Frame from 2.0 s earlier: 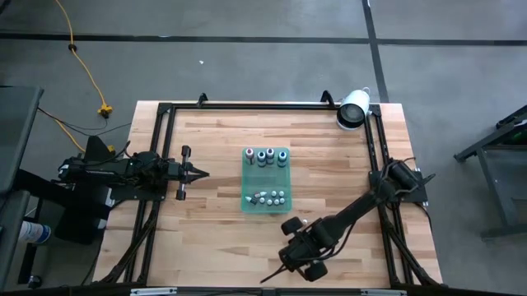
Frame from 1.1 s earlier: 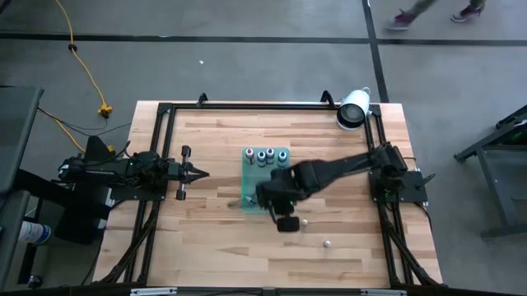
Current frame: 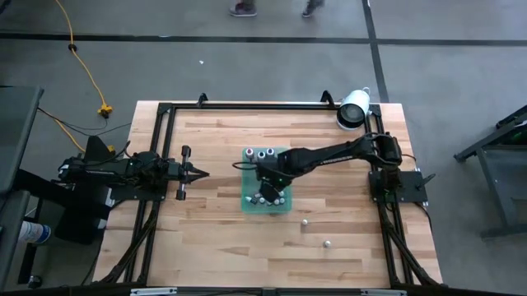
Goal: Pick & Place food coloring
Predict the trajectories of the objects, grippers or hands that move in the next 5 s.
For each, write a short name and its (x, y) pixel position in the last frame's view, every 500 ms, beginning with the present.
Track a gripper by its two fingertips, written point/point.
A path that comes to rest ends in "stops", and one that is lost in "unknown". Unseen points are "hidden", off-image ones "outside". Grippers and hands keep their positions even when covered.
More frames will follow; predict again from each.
robot's right gripper: (276, 184)/(278, 182) (278, 180)/(280, 178) (277, 181)/(279, 179) (276, 182)/(278, 180) (274, 183)/(276, 182) (273, 184)/(278, 180) (270, 181)/(276, 176) (277, 185)/(280, 178) (307, 195)/(308, 186) (331, 203)/(331, 193) (343, 224)/(342, 214)

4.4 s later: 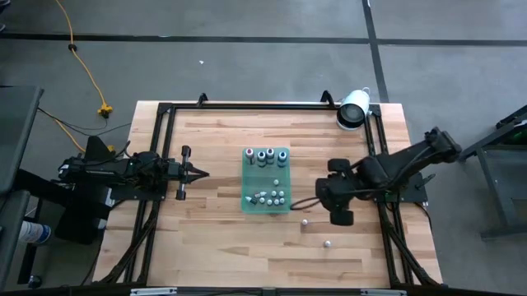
robot's right gripper: (327, 201)/(327, 191) (342, 218)/(341, 209) (347, 245)/(342, 237) (336, 248)/(330, 240) (329, 250)/(323, 242) (328, 247)/(324, 242) (329, 247)/(327, 244) (325, 242)/(323, 239) (310, 235)/(307, 232) (283, 213)/(281, 210) (269, 190)/(268, 187)

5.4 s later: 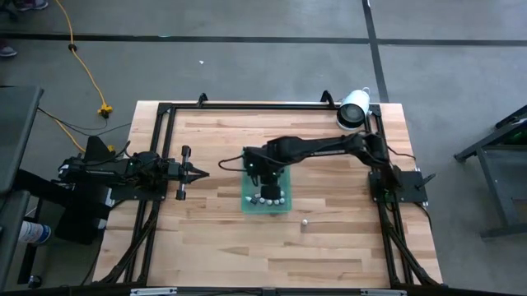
robot's right gripper: (265, 182)/(265, 179) (260, 176)/(261, 173) (256, 175)/(257, 173) (255, 178)/(256, 175) (257, 183)/(257, 180) (257, 183)/(257, 180) (257, 185)/(257, 179) (258, 183)/(259, 176) (260, 182)/(260, 175) (268, 181)/(268, 174) (297, 192)/(295, 184)

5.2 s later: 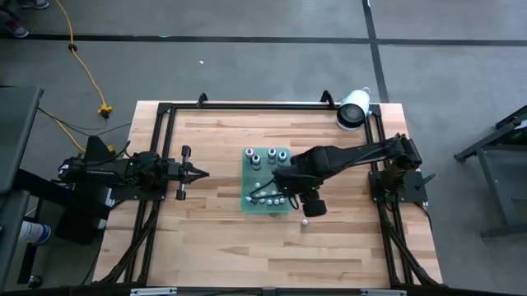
robot's right gripper: (304, 195)/(302, 187) (320, 206)/(317, 198) (316, 222)/(312, 215) (308, 228)/(303, 219) (306, 226)/(302, 220) (306, 226)/(304, 223) (305, 226)/(303, 224) (301, 216)/(300, 214) (284, 203)/(283, 200) (267, 186)/(267, 183) (263, 181)/(263, 178)

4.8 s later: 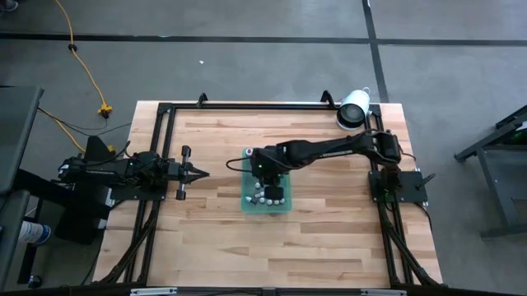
robot's right gripper: (264, 181)/(264, 178) (264, 182)/(263, 179) (265, 183)/(265, 180) (265, 186)/(265, 178) (270, 188)/(269, 179) (309, 199)/(306, 191) (325, 187)/(324, 184) (332, 175)/(332, 175) (331, 173)/(331, 173) (331, 172)/(331, 172) (329, 177)/(329, 177)

